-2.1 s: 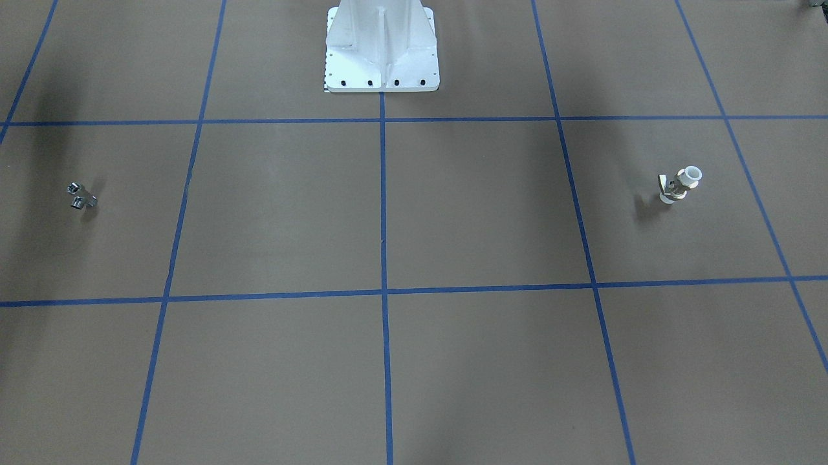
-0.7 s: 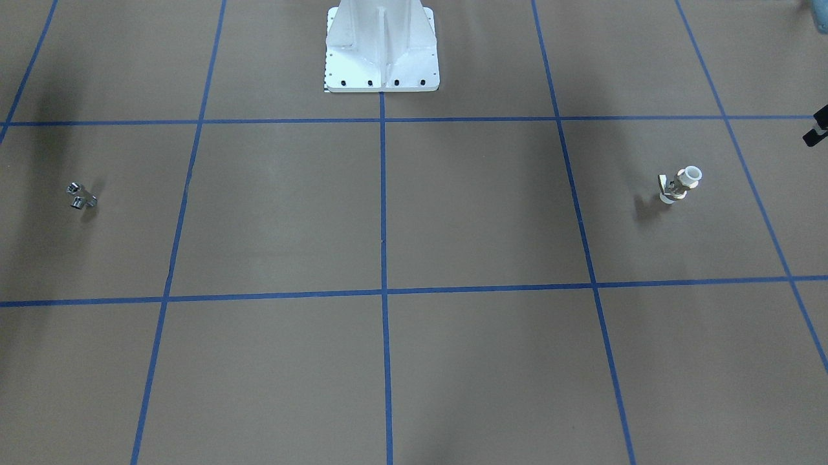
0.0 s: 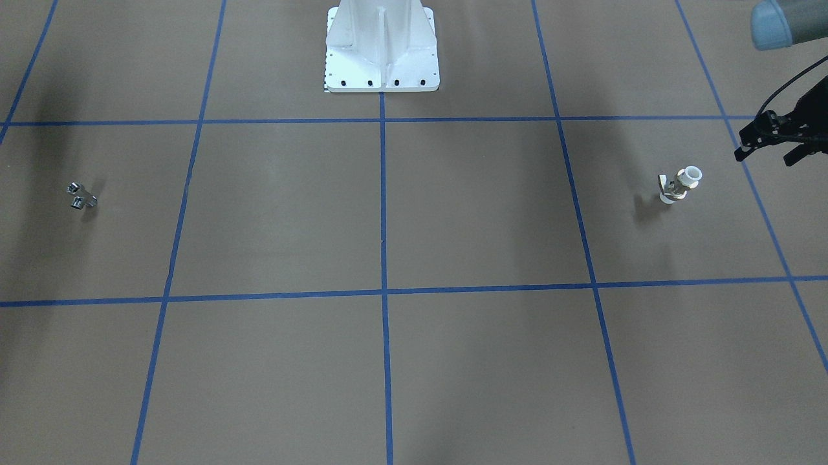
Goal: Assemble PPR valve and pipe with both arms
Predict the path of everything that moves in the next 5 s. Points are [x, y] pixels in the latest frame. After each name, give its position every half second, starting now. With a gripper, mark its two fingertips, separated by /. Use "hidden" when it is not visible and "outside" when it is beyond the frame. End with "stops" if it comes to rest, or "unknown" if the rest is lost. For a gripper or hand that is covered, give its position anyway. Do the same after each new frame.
white PPR valve: [679, 185] [679, 185] [679, 185] [679, 185] [674, 183] [668, 181] [589, 197] [503, 214] [416, 232] [391, 245] [385, 252]
robot's left gripper: [789, 161]/[743, 157] [743, 170]/[698, 167] [720, 177]/[677, 174] [715, 184]/[673, 180] [700, 183]/[673, 180] [686, 177]/[668, 175] [657, 175]/[640, 174] [563, 191]/[544, 191] [438, 215]/[417, 217] [397, 235]/[376, 237] [395, 246]/[375, 249]

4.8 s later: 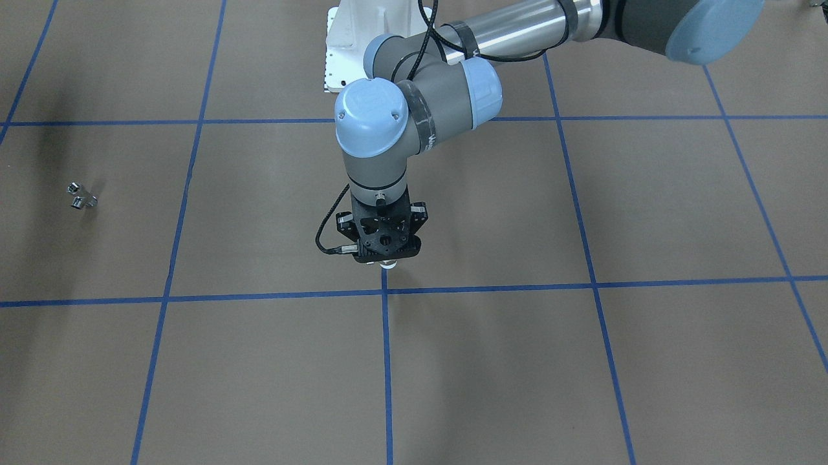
robot's left gripper: [395, 243]/[375, 246] [395, 247]/[375, 250] [394, 248]/[374, 250] [393, 249]/[374, 252] [391, 250]/[372, 252] [391, 250]/[372, 252] [397, 247]/[366, 251] [397, 233]/[363, 237] [476, 190]/[442, 190] [516, 174]/[482, 174] [519, 174]/[485, 174]
robot's right gripper: outside outside outside outside outside outside outside outside [54, 184]/[3, 190] [85, 189]/[37, 195] [89, 190]/[44, 196]

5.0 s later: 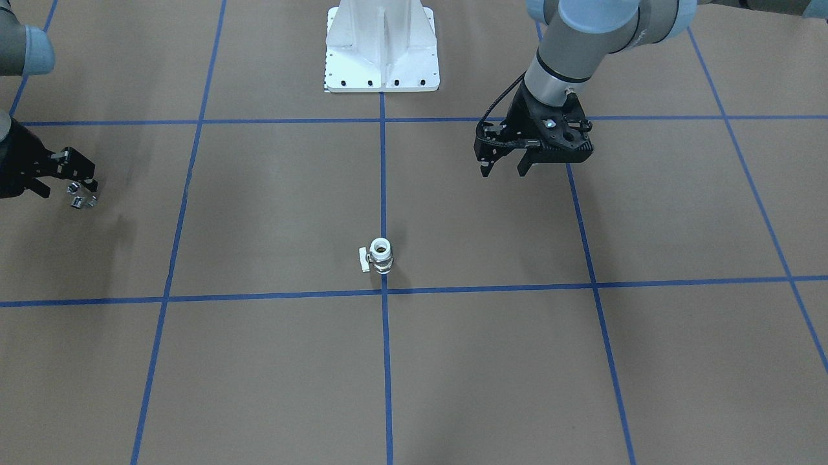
small metal pipe fitting: [81, 196] [81, 196] [81, 196] [81, 196] [92, 201] [124, 216] [193, 224] [284, 227] [347, 230] [360, 234] [372, 237]
robot's left gripper: [519, 174]/[485, 174] [519, 174]/[485, 174] [519, 174]/[484, 174] [518, 173]/[484, 173] [518, 173]/[484, 173] [532, 175]/[497, 175] [570, 184]/[534, 182] [641, 189]/[605, 184] [669, 189]/[633, 183] stops
robot's right gripper: [89, 190]/[44, 196] [89, 188]/[46, 193] [91, 188]/[51, 193] [81, 191]/[65, 193] [83, 191]/[69, 192] [113, 202]/[99, 204] [194, 223]/[178, 223] [309, 224]/[293, 222] [369, 226]/[354, 223] [383, 230]/[368, 226] [382, 233]/[368, 230]

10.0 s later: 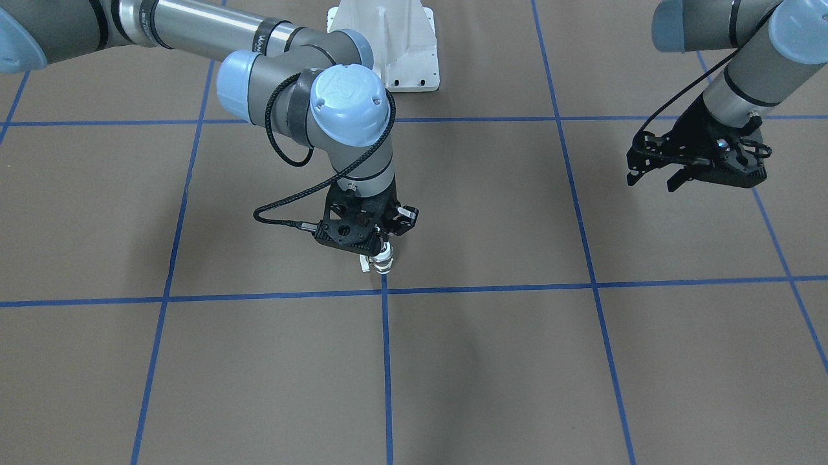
robot's left gripper: [668, 188]/[630, 182] [667, 187]/[630, 181] [667, 187]/[630, 181] [667, 186]/[630, 181] [668, 186]/[630, 181] [667, 186]/[630, 181] [669, 187]/[631, 181] [722, 185]/[682, 179] [813, 166]/[758, 156] outside/[775, 146] [822, 142]/[771, 138]
robot's right gripper: [384, 238]/[369, 235] [382, 240]/[368, 236] [382, 241]/[367, 237] [386, 241]/[363, 236] [391, 241]/[359, 234] [393, 240]/[360, 232] [370, 229]/[329, 222] [244, 221]/[191, 216] [76, 221]/[14, 222] outside outside

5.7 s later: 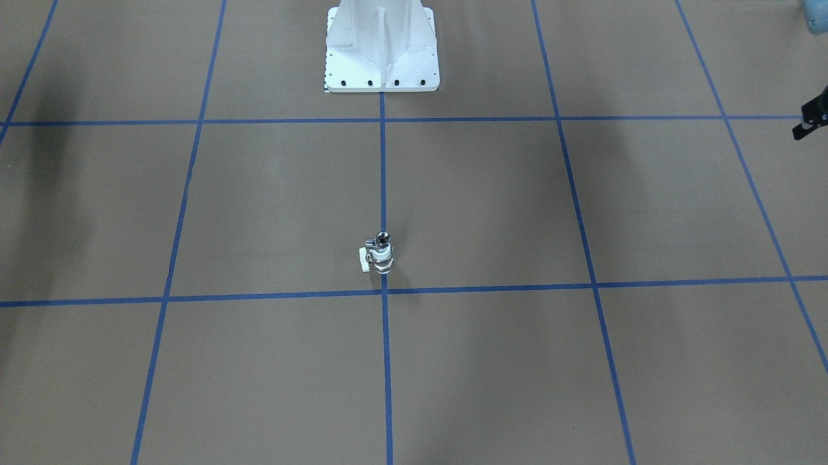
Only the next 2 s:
robot's left gripper: outside/[817, 137] outside outside outside outside

